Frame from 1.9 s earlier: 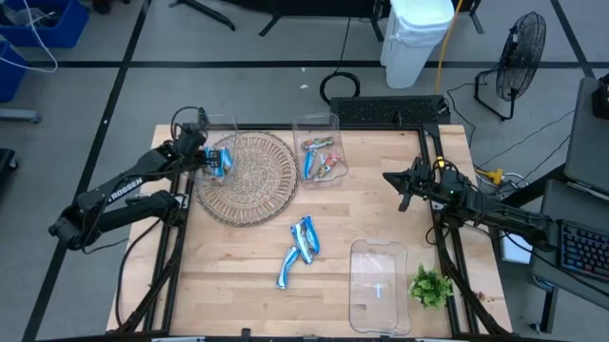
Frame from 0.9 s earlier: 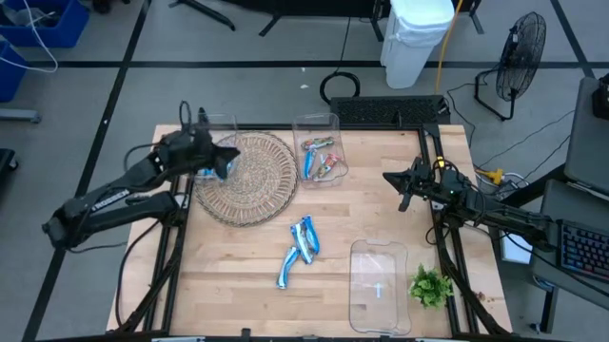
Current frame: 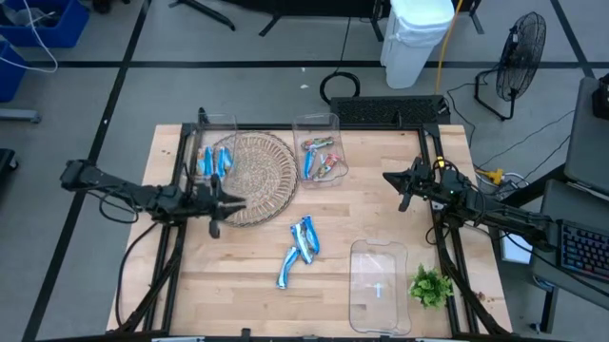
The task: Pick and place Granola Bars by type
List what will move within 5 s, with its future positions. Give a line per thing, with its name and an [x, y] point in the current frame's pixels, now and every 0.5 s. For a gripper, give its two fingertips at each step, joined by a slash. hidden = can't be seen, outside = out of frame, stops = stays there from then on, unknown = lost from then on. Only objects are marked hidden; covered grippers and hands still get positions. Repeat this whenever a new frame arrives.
robot's left gripper: [247, 200]/[247, 206] [248, 219]/[247, 224] [244, 216]/[243, 222] stops
robot's right gripper: [384, 175]/[384, 175] [385, 173]/[385, 173] [386, 171]/[386, 171] [390, 170]/[390, 170] [362, 181]/[362, 181] [310, 226]/[310, 224] [308, 237]/[309, 223] [309, 240]/[310, 228] [308, 235]/[308, 234] [310, 242]/[310, 231] [308, 243]/[308, 234]

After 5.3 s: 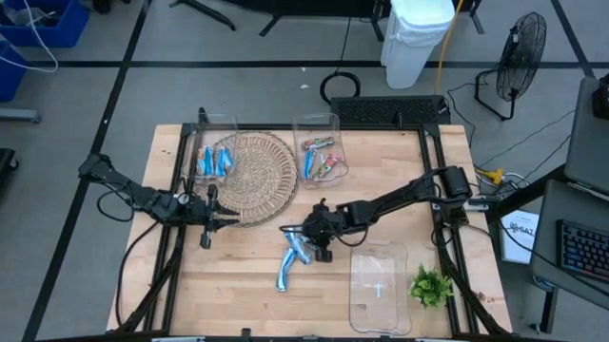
blue granola bar: [308, 236] [317, 237] [349, 258] [371, 274] [371, 269] [369, 268] [366, 272] [358, 287] stops
robot's right gripper: [308, 239]/[308, 238] [311, 236]/[311, 236] [349, 257]/[348, 256] [379, 288]/[379, 287] [368, 269]/[368, 269] [366, 271]/[366, 271] [366, 272]/[366, 269] [367, 274]/[366, 264] [378, 245]/[373, 234] [373, 198]/[376, 188] [371, 191]/[373, 181]

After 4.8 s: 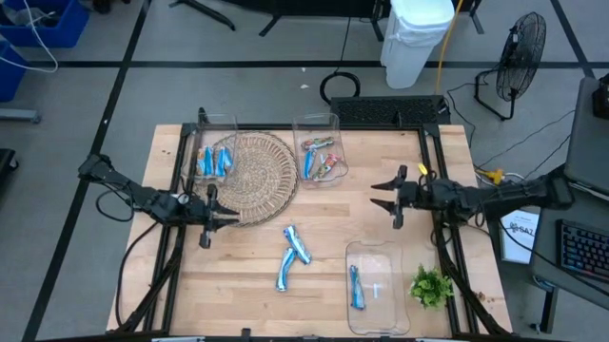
robot's left gripper: [239, 215]/[239, 221] [238, 210]/[238, 215] [243, 211]/[243, 217] [274, 248]/[275, 253] [288, 268]/[291, 271] [274, 259]/[278, 262] [281, 268]/[285, 271] [285, 273]/[288, 276] [286, 271]/[287, 271] [285, 269]/[293, 277] [282, 268]/[291, 277]
robot's right gripper: [372, 195]/[374, 184] [373, 181]/[375, 171] stops

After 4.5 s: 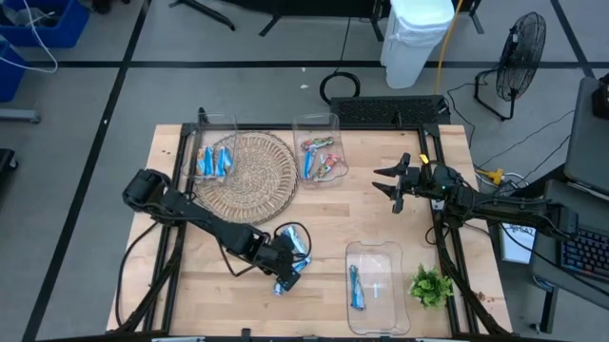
blue granola bar: [290, 275] [289, 274] [288, 273] [287, 271] [293, 257] [321, 265] [345, 273] [355, 269] [362, 267] stops
robot's left gripper: [285, 269]/[293, 277] [282, 268]/[291, 277] [280, 268]/[289, 277] [284, 273]/[285, 274] [290, 260]/[290, 260] [325, 262]/[325, 263] [347, 269]/[347, 269] [357, 255]/[357, 255] [362, 260]/[362, 260] stops
robot's right gripper: [373, 180]/[376, 170] [373, 180]/[375, 170] [373, 180]/[375, 170] [373, 180]/[375, 170] [373, 181]/[375, 171] [373, 181]/[375, 171] [373, 181]/[375, 171] [373, 181]/[375, 171] [373, 181]/[375, 171] [373, 180]/[375, 170] [378, 192]/[376, 182]

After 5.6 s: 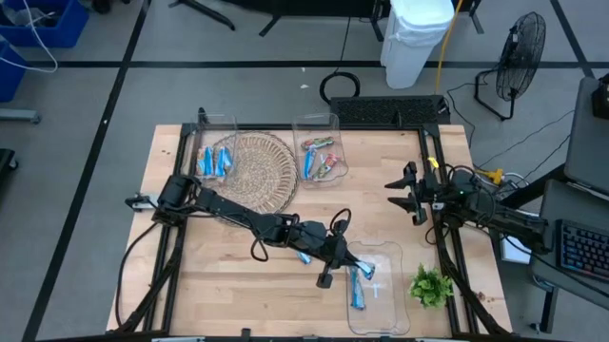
robot's left gripper: [361, 264]/[361, 264] [361, 264]/[361, 264] [356, 259]/[356, 259] [363, 255]/[363, 256] [364, 261]/[364, 262] [372, 272]/[371, 276] [341, 260]/[340, 270] [298, 244]/[298, 251] [283, 239]/[281, 244] [287, 231]/[284, 235] [296, 231]/[293, 235]

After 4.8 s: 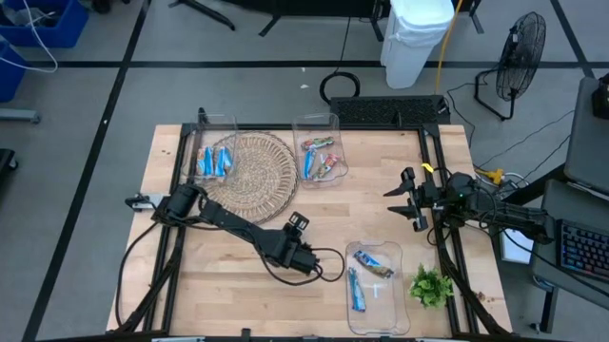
blue granola bar: hidden hidden hidden hidden hidden [353, 292] [361, 292] [364, 293] [364, 294] [366, 293] [371, 293]
robot's left gripper: [292, 229]/[289, 233] [296, 242]/[292, 246] [302, 242]/[299, 247] [309, 245]/[308, 246] [321, 245]/[321, 245] [354, 286]/[354, 286] [365, 290]/[365, 290] [366, 288]/[366, 288] [365, 290]/[365, 290] [366, 288]/[366, 288] [368, 272]/[364, 287]

